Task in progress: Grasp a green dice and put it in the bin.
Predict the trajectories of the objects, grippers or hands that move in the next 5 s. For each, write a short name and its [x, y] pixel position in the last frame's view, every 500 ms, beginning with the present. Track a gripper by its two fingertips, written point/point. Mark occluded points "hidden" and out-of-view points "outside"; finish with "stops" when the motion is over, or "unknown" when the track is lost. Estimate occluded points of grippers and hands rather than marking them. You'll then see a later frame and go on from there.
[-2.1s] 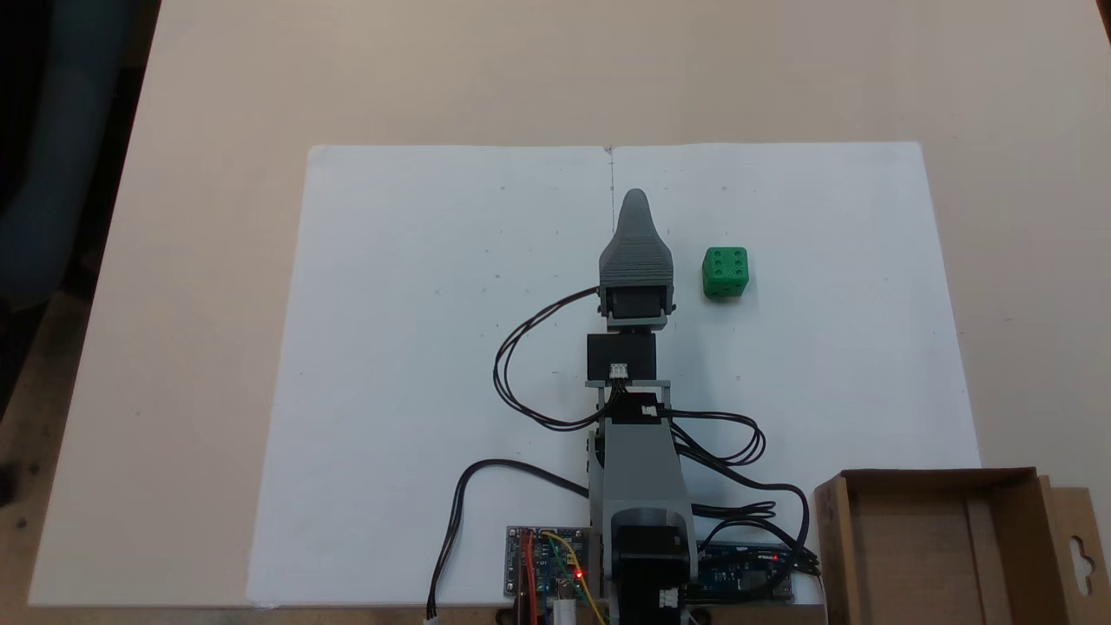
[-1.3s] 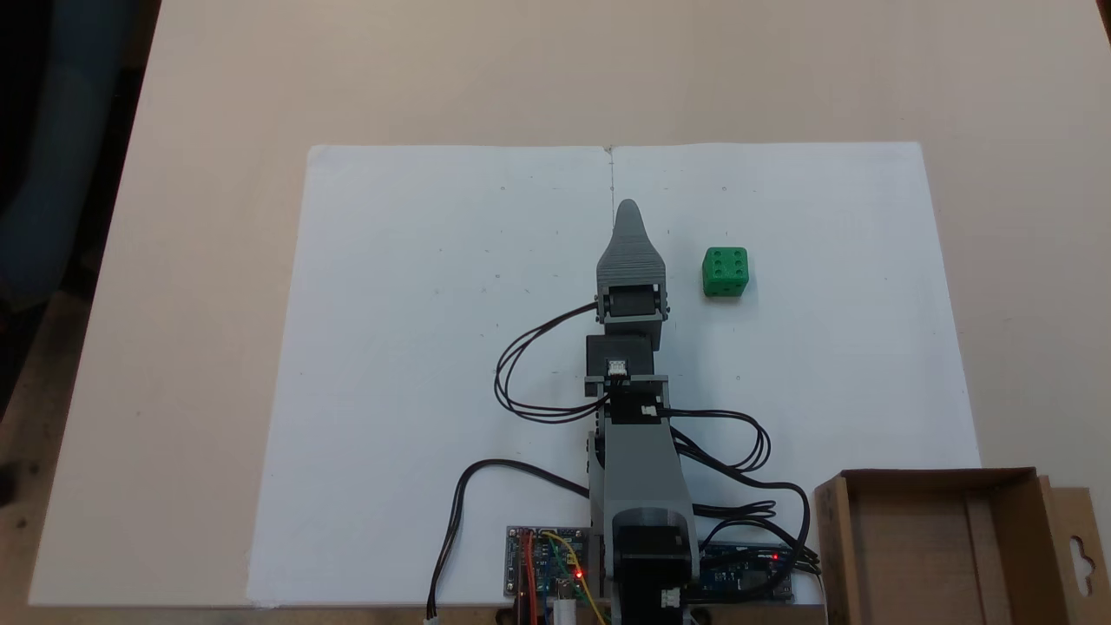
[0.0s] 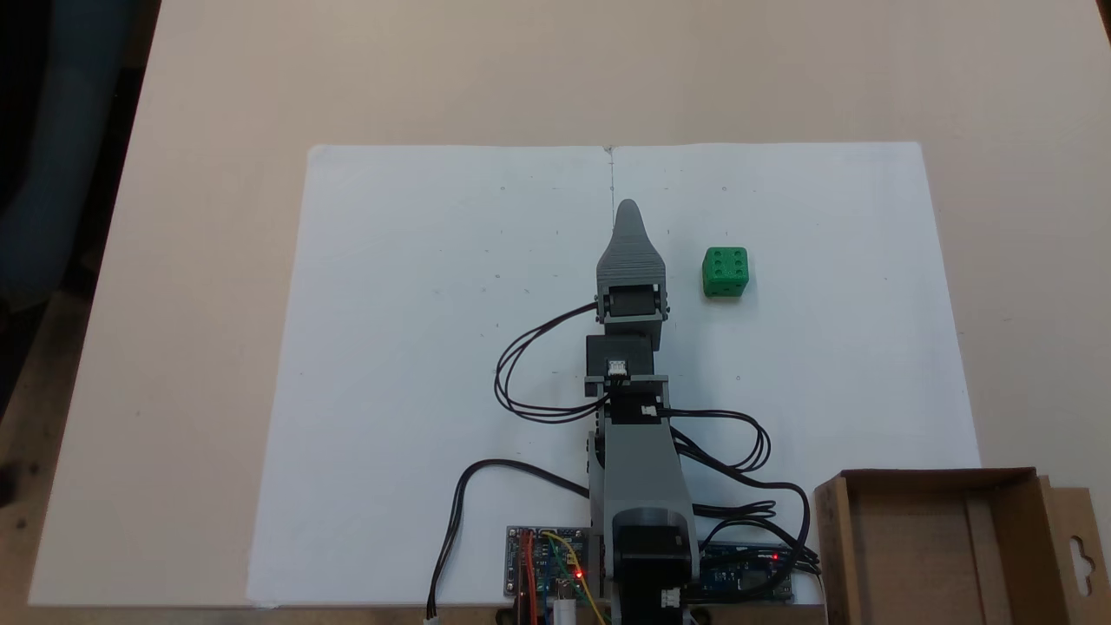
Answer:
gripper: [635, 196]/[624, 204] [650, 117]/[639, 155] [677, 90]/[669, 151] [731, 163]/[707, 228] [768, 198]/[718, 245] [786, 163]/[738, 209] [783, 154]/[737, 199] [786, 160]/[741, 202] [785, 161]/[741, 202] [785, 171]/[742, 210] [788, 177]/[745, 215]

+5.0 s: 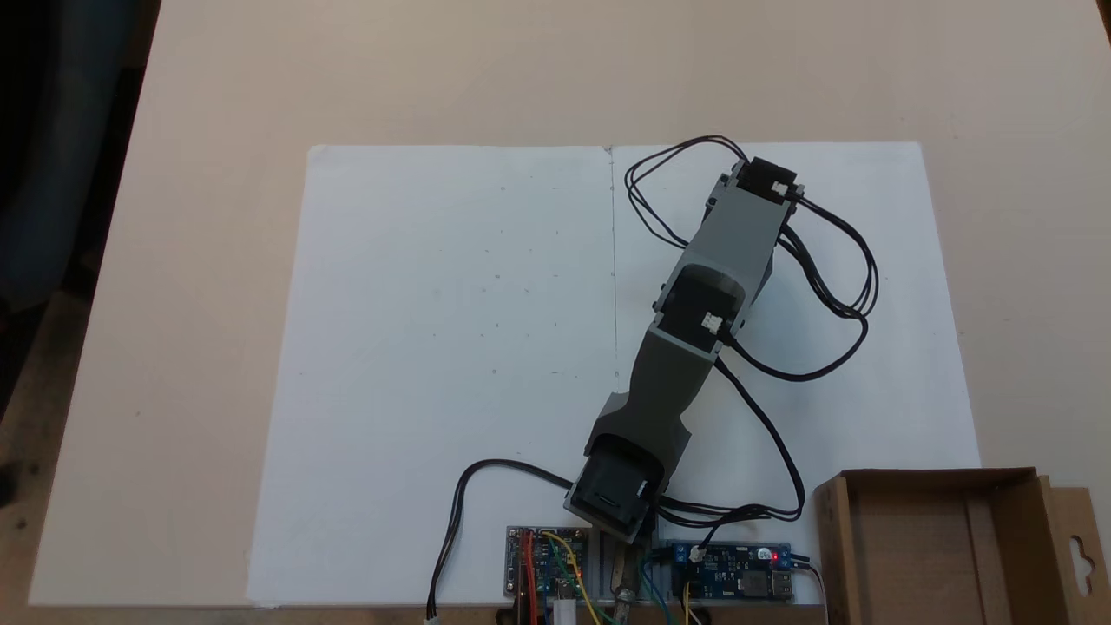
gripper: [789, 176]/[746, 214] [792, 179]/[747, 214] [795, 183]/[756, 211] [789, 187]/[764, 204] [841, 133]/[812, 152] [1009, 207]/[968, 216] outside outside outside/[1109, 534] outside outside

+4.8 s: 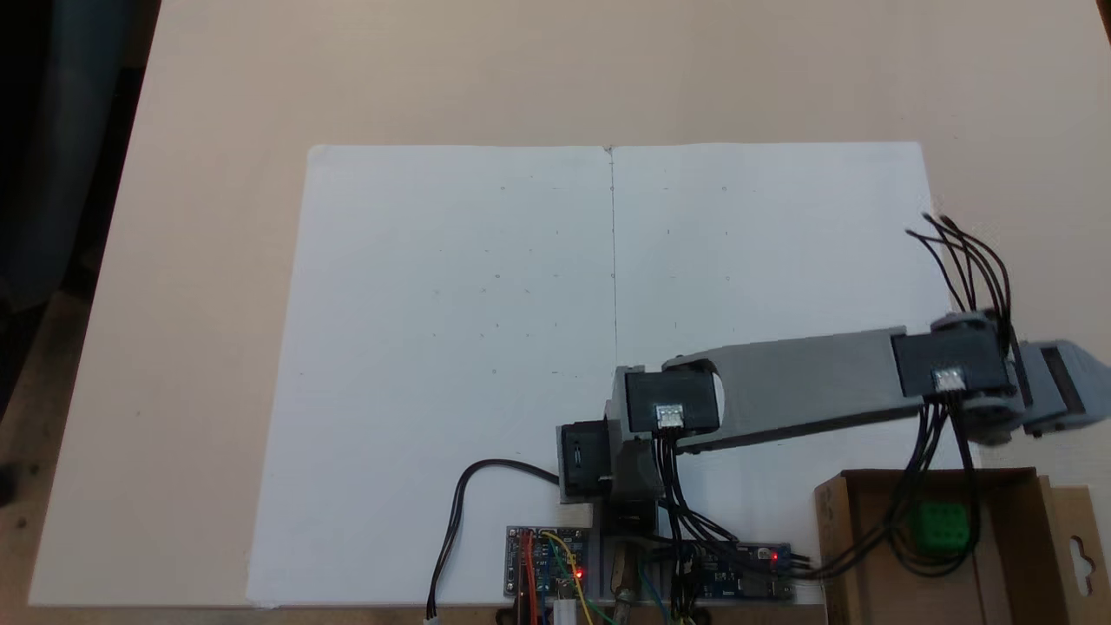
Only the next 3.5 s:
gripper: outside [1069, 55]/[1000, 111] [731, 30]/[704, 95] [652, 78]/[635, 127] [639, 143]/[625, 180] [638, 191]/[624, 215] [644, 196]/[628, 202] [652, 217]/[635, 203]

